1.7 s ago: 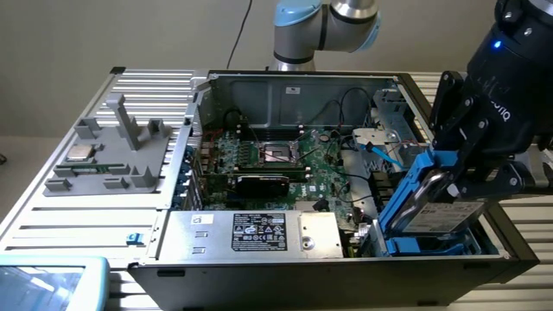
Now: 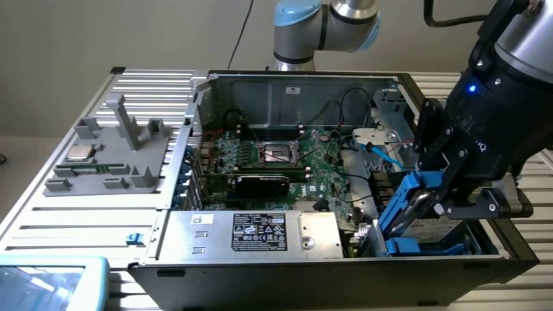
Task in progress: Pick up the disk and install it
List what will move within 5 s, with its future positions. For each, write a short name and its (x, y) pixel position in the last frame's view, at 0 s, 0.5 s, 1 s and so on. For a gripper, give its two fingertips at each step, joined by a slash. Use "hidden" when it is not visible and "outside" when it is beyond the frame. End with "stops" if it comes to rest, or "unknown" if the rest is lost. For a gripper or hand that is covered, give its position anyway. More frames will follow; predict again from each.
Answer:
hard disk in blue caddy: (423, 222) (419, 230) (415, 238) (411, 246) (408, 252) stops
gripper: (427, 213)/(417, 192) (423, 217)/(414, 196) (421, 219)/(412, 198) (422, 223)/(410, 197) (424, 226)/(409, 194) (423, 226)/(409, 194) (423, 226)/(409, 194) (423, 226)/(409, 194) (432, 225)/(417, 194) (443, 224)/(427, 193) (446, 223)/(430, 191)

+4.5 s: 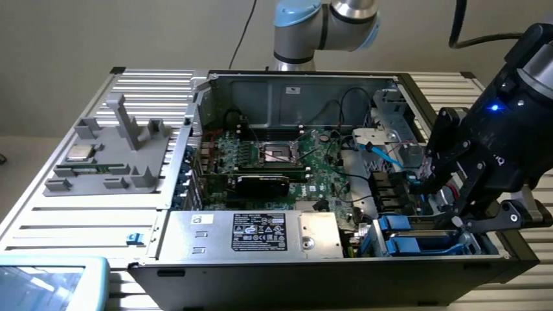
gripper: (443, 224)/(427, 193) (446, 223)/(430, 191) (442, 222)/(427, 190) (444, 223)/(428, 192) (446, 228)/(429, 196) (446, 228)/(429, 196) (448, 228)/(431, 196) (455, 227)/(437, 195) (457, 227)/(439, 195) (463, 225)/(444, 194) (468, 221)/(449, 190)

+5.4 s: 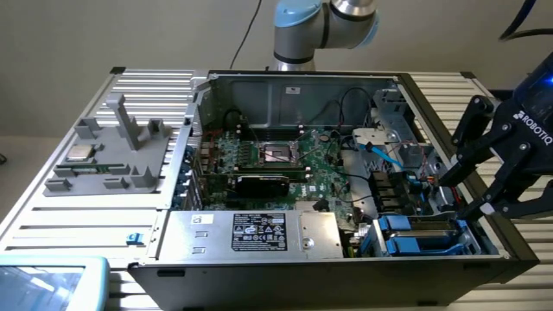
gripper: (467, 216)/(448, 185) (465, 209)/(447, 180) (463, 204)/(445, 175) (462, 203)/(445, 174) (462, 202)/(447, 174) (462, 204)/(447, 175) (464, 207)/(449, 179) (463, 206)/(450, 178) (463, 206)/(450, 179) stops

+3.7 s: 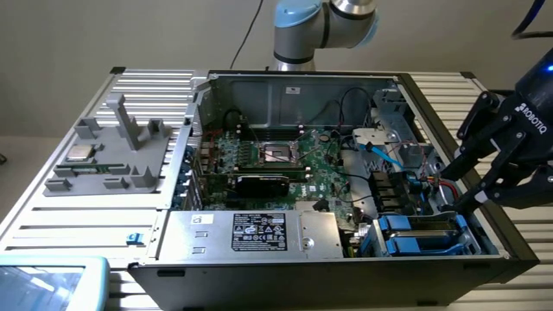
gripper: (463, 206)/(450, 178) (463, 206)/(450, 179) (464, 208)/(451, 181) (464, 207)/(450, 181) (460, 199)/(447, 174) stops

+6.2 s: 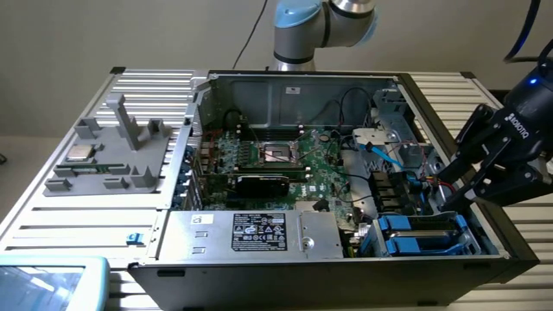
gripper: (454, 204)/(445, 181) (453, 205)/(445, 182) (453, 205)/(444, 182) (453, 205)/(444, 182) (451, 203)/(445, 185) (451, 202)/(445, 186) (449, 198)/(446, 191) (448, 196)/(447, 193) stops

